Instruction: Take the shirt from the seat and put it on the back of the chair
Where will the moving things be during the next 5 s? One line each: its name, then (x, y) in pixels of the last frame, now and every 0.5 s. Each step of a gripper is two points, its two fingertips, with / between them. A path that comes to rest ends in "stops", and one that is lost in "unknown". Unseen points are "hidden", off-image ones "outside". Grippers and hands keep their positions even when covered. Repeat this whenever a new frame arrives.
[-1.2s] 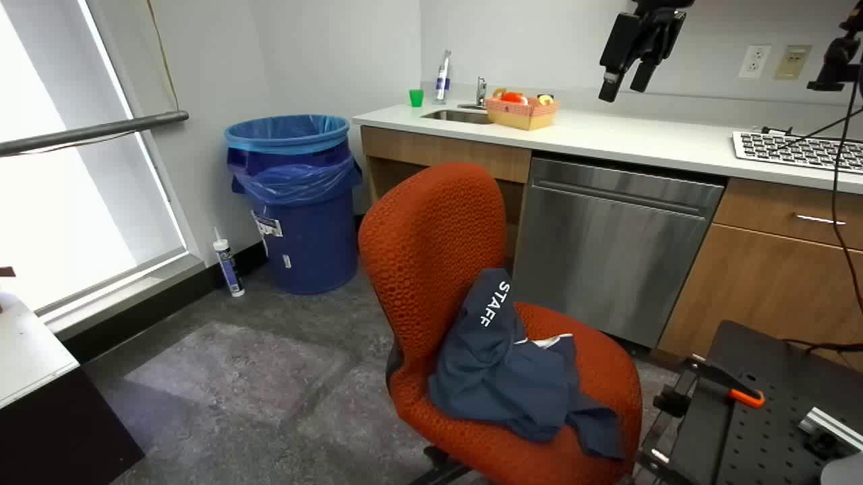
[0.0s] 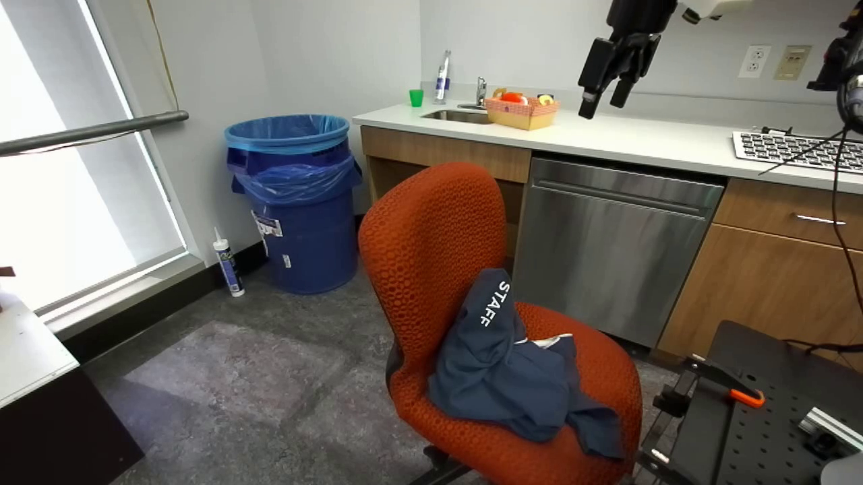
navy STAFF shirt: (514, 373) (514, 373) (514, 373) (514, 373) (514, 373) (514, 373) (514, 373) (513, 372) (512, 370) (510, 366) (504, 356)
gripper: (617, 103)/(588, 114) (556, 147)/(528, 163) (532, 183)/(505, 200) (531, 203)/(504, 222) (530, 202)/(503, 221) (528, 222)/(501, 241) (503, 269)/(477, 291) (491, 294)/(474, 312) (480, 285)/(476, 289) (467, 261)/(466, 262) (453, 231)/(452, 231)

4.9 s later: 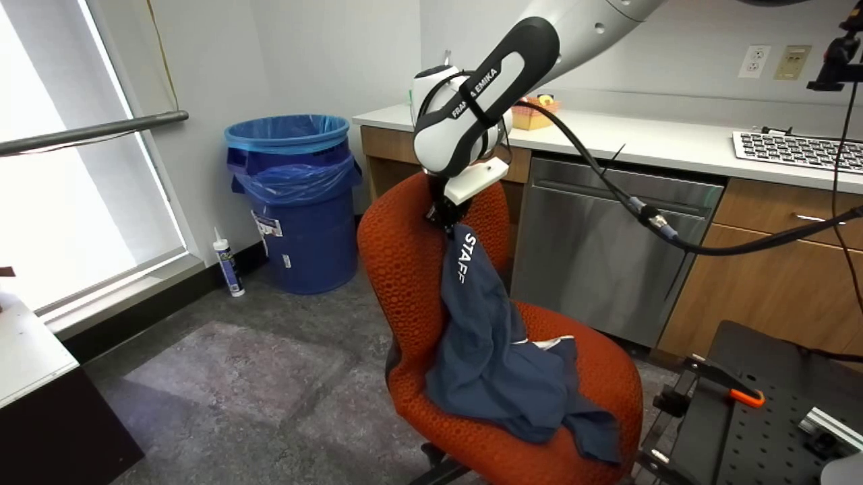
navy STAFF shirt: (506, 358) (491, 344) (476, 330) (474, 325) (472, 319) (470, 314) (469, 314) (468, 314) (468, 314) (468, 317) (470, 336)
gripper: (454, 235)/(454, 236) (436, 199)/(435, 199) (406, 151)/(405, 151) (418, 126)/(417, 126) (443, 132)/(442, 133) (446, 148)/(445, 148) (447, 149)/(446, 149) (447, 149)/(446, 149) (447, 149)/(446, 149) (449, 150)/(444, 151) (460, 146)/(435, 153)

